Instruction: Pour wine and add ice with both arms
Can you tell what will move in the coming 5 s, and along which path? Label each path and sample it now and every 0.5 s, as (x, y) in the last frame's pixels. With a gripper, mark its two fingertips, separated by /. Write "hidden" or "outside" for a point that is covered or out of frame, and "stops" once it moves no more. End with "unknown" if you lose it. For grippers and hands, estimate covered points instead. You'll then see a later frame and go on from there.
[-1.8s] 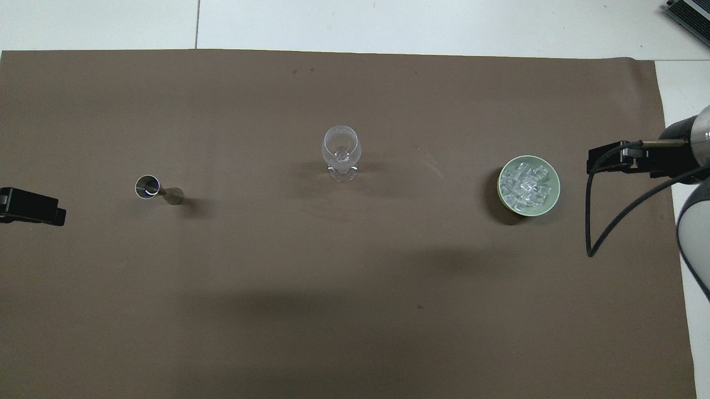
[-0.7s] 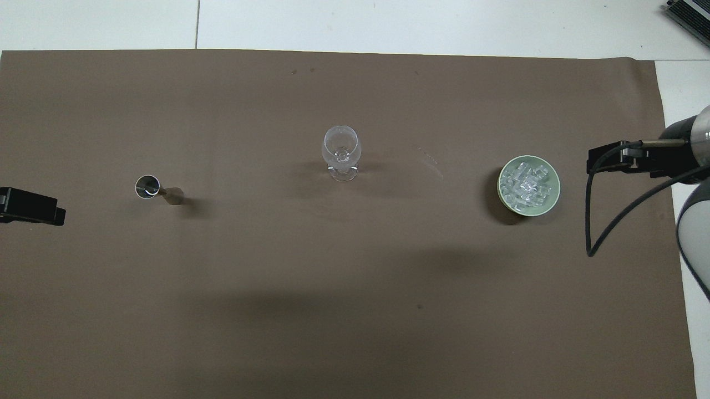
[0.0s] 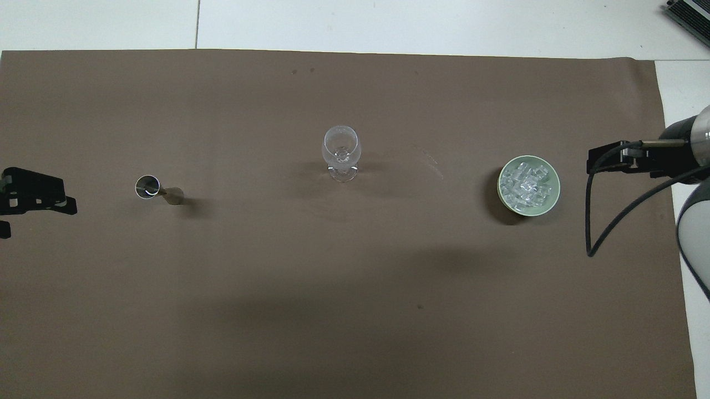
left gripper: (77, 206)/(10, 231) (79, 190)/(37, 235) (82, 176)/(62, 238) (85, 173)/(74, 234) (81, 173)/(72, 232) (84, 173)/(81, 224) (107, 176)/(104, 223) (131, 174)/(132, 219) (147, 171)/(150, 215) (154, 170)/(157, 213) (162, 170)/(165, 213)

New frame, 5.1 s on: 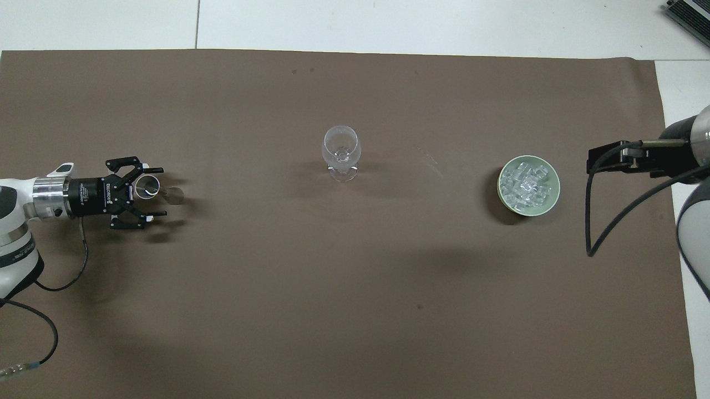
steel jigger: (156, 190) (156, 190) (156, 190) (156, 190) (156, 190) (157, 190) (158, 191) (157, 188) (156, 175) (172, 157) (224, 138)
left gripper: (163, 170)/(166, 213) (165, 168)/(169, 212) (167, 171)/(171, 209) (167, 174)/(170, 207) (167, 176)/(170, 206) (168, 180)/(170, 202) (170, 185)/(171, 196) (170, 183)/(171, 194) (169, 171)/(169, 183) (185, 156)/(185, 168) (235, 139)/(237, 149)

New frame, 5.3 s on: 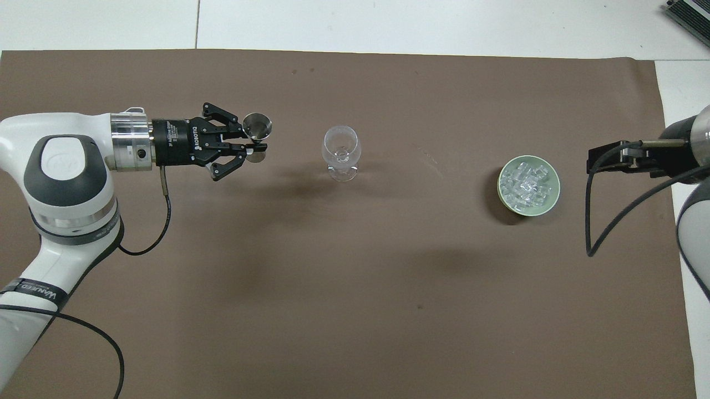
steel jigger: (256, 135) (282, 136) (301, 132) (310, 131) (316, 133) (318, 133) (320, 137) (321, 137) (320, 137) (322, 140) (325, 142)
left gripper: (266, 136)/(267, 146) (290, 138)/(291, 148) (307, 135)/(308, 145) (313, 134)/(315, 144) (316, 133)/(318, 143) (317, 132)/(318, 142) (318, 132)/(318, 142) (317, 131)/(317, 141) (317, 131)/(316, 141) (319, 133)/(317, 143) (322, 134)/(320, 145)

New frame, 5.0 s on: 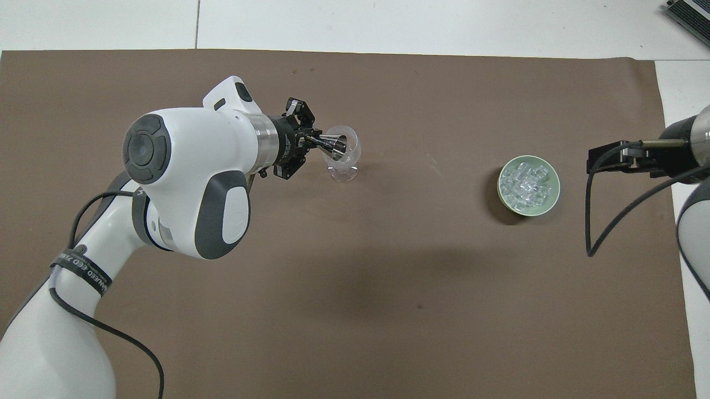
steel jigger: (325, 142) (325, 141) (321, 135) (320, 133) (323, 136) (326, 138) (330, 139) (331, 137) (334, 134) (304, 108) (253, 97)
left gripper: (322, 134)/(319, 145) (322, 133)/(319, 144) (317, 126)/(315, 137) (317, 124)/(314, 135) (319, 126)/(316, 137) (321, 127)/(318, 138) (324, 128)/(319, 139) (325, 127)/(321, 138) (328, 126)/(326, 138) (300, 108)/(302, 119) (255, 104)/(257, 113)

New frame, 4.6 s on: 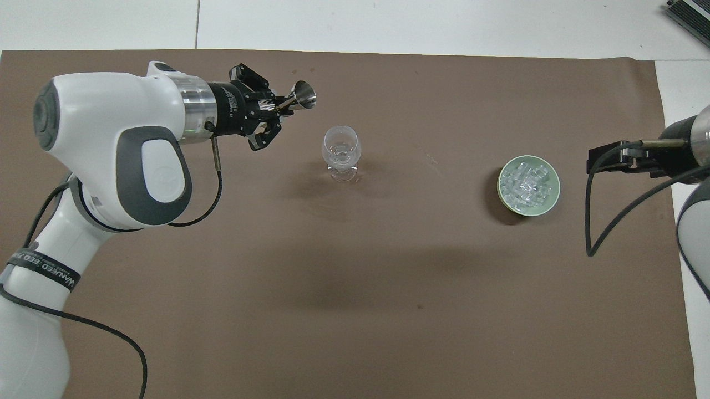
steel jigger: (293, 99) (238, 97) (219, 105) (203, 132) (175, 158) (158, 164) (153, 163) (152, 169) (155, 174) (152, 177) (151, 178)
left gripper: (290, 102)/(293, 112) (243, 105)/(244, 113) (227, 114)/(228, 122) (209, 136)/(211, 145) (184, 159)/(186, 169) (168, 164)/(171, 174) (165, 164)/(169, 173) (163, 166)/(167, 176) (165, 171)/(170, 180) (156, 165)/(169, 193) (132, 161)/(146, 201)
right gripper: (589, 162)/(593, 167) (589, 162)/(593, 167) (589, 162)/(593, 167) (589, 162)/(593, 167) (589, 162)/(593, 167) (589, 162)/(593, 167) (589, 162)/(593, 167) (589, 162)/(593, 167) (589, 162)/(593, 167) (576, 158)/(583, 162) (542, 158)/(553, 162)

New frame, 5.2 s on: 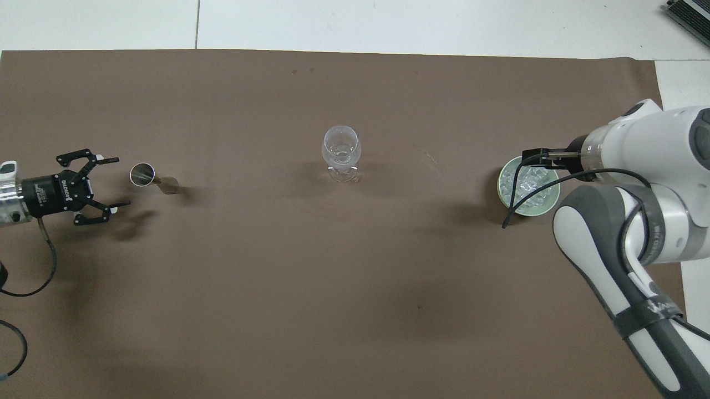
clear ice cube: (524, 185) (524, 185) (524, 185) (524, 185) (524, 185) (524, 184) (530, 175) (538, 166) (545, 151) (535, 141) (517, 140)
left gripper: (119, 160)/(131, 202) (81, 142)/(78, 187) (73, 139)/(46, 169) (81, 140)/(40, 157) (118, 156)/(112, 159) (88, 177)/(83, 182) (81, 195)/(78, 200) (83, 202)/(80, 207) (76, 201)/(73, 207) (69, 201)/(67, 207) (69, 201)/(67, 207)
right gripper: (524, 161)/(537, 164) (509, 171)/(527, 174) (508, 175)/(526, 178) (509, 180)/(527, 182) (514, 183)/(528, 184) (519, 183)/(528, 184) (525, 173)/(534, 174) (534, 163)/(543, 164) (541, 148)/(550, 150) (531, 138)/(540, 141) (513, 136)/(522, 140)

